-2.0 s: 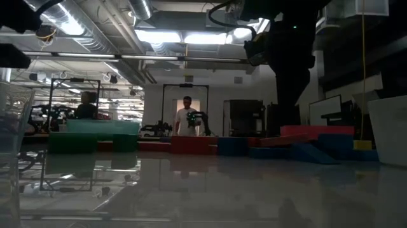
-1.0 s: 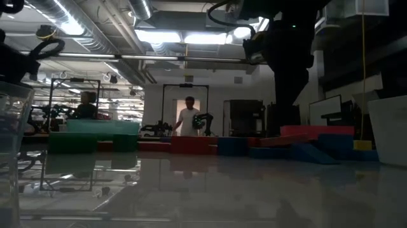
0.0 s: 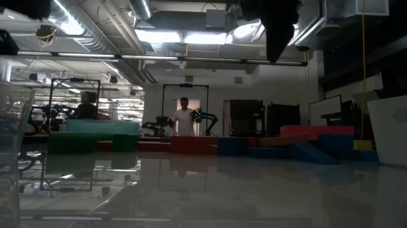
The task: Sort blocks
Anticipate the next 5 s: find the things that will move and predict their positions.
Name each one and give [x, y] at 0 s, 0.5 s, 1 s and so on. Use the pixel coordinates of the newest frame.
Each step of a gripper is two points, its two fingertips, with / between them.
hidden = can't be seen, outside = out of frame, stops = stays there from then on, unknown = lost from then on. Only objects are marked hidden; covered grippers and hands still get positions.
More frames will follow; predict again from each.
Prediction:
robot's left gripper: outside outside outside outside [38, 44]/[30, 30] [97, 80]/[94, 80] [94, 118]/[88, 121] [98, 134]/[92, 136] [89, 150]/[83, 152] [94, 133]/[91, 133] [54, 65]/[48, 56]
robot's right gripper: [270, 54]/[273, 58] [273, 67]/[277, 69] [256, 78]/[260, 84] [253, 77]/[259, 83] [254, 71]/[260, 79] [256, 68]/[261, 75] [240, 62]/[247, 71] [237, 60]/[245, 69] [241, 63]/[249, 71] [243, 71]/[257, 77] [237, 106]/[253, 109]

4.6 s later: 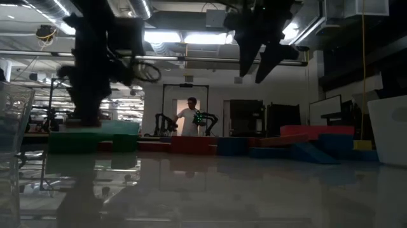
small red-orange block: hidden hidden hidden hidden hidden hidden [198, 92] [107, 26] [43, 24] hidden hidden
robot's left gripper: [91, 124]/[87, 124] [34, 48]/[26, 36] outside outside outside outside outside [29, 20]/[16, 6] [47, 17]/[39, 4] [59, 18]/[54, 6] [61, 17]/[56, 6]
robot's right gripper: [243, 72]/[258, 78] [235, 114]/[251, 116] [232, 125]/[248, 126] [230, 129]/[246, 131] [231, 141]/[247, 141] [237, 139]/[240, 139] [194, 78]/[197, 80] [100, 7]/[103, 12] [27, 15]/[31, 23] [4, 25]/[10, 34] [5, 31]/[18, 46]

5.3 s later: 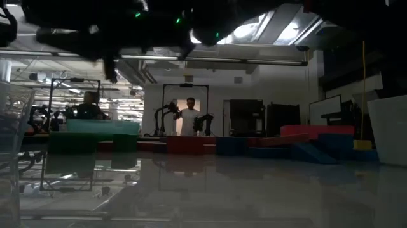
small green block: hidden hidden hidden hidden hidden [95, 139] [95, 139] [107, 139] [111, 139] [111, 139] [128, 120]
robot's left gripper: [78, 14]/[78, 4] [76, 37]/[78, 30] [67, 72]/[68, 70] [83, 105]/[83, 105] [81, 130]/[81, 130] [80, 140]/[80, 141] [78, 140]/[79, 140] [101, 142]/[103, 141] [108, 146]/[111, 147] [111, 146]/[113, 147] [135, 121]/[135, 121]
robot's right gripper: [29, 5]/[39, 23] [132, 14]/[136, 27] [192, 26]/[196, 34] [237, 55]/[240, 59] [248, 65]/[249, 68] [252, 77]/[252, 80] [264, 105]/[264, 107] [264, 105]/[264, 107] [264, 105]/[264, 107] [263, 104]/[263, 107] [252, 104]/[251, 106]

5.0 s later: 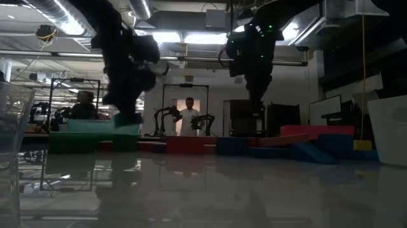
small green block: [128, 120] [128, 96] hidden hidden hidden hidden hidden hidden hidden hidden hidden
dark blue block: hidden hidden hidden hidden hidden hidden hidden [244, 117] [262, 94] [271, 44] hidden
robot's left gripper: [135, 121]/[135, 121] [132, 99]/[133, 99] [120, 112]/[125, 112] [120, 111]/[126, 112] [120, 111]/[126, 112] [120, 111]/[127, 112] [121, 112]/[127, 112] [128, 112]/[134, 111] [128, 112]/[134, 111] [133, 111]/[139, 110] [138, 110]/[143, 109]
robot's right gripper: [252, 104]/[251, 106] [236, 100]/[237, 102] [236, 109]/[236, 111] [237, 122]/[238, 124] [240, 132]/[236, 132] [241, 143]/[237, 142] [243, 147]/[240, 147] [248, 114]/[245, 114] [268, 93]/[268, 95] [269, 33]/[269, 41] [369, 21]/[368, 29]

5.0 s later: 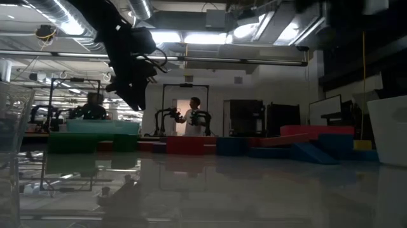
long flat dark block: hidden hidden hidden hidden hidden hidden hidden [146, 137] [167, 103] hidden hidden
robot's left gripper: [138, 110]/[143, 109] [144, 109]/[148, 108] [152, 105]/[154, 101] [152, 104]/[154, 102] [139, 124]/[143, 122] [132, 134]/[136, 133] [131, 147]/[134, 147] [138, 141]/[140, 141] [168, 86]/[168, 81] [175, 22]/[172, 10] outside
robot's right gripper: [369, 21]/[368, 29] outside outside outside outside outside outside outside [389, 49]/[380, 62] outside outside

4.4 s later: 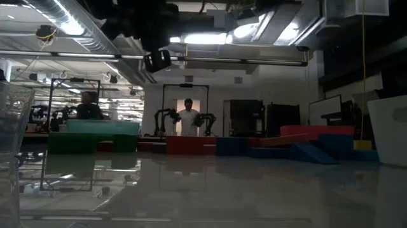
robot's left gripper: [176, 30]/[174, 20] outside outside outside outside outside [189, 7]/outside [191, 18]/outside [190, 21]/outside stops
robot's right gripper: outside/[253, 2] outside outside outside outside outside [264, 1]/[263, 6] outside outside [307, 59]/[310, 62] [339, 80]/[338, 83]

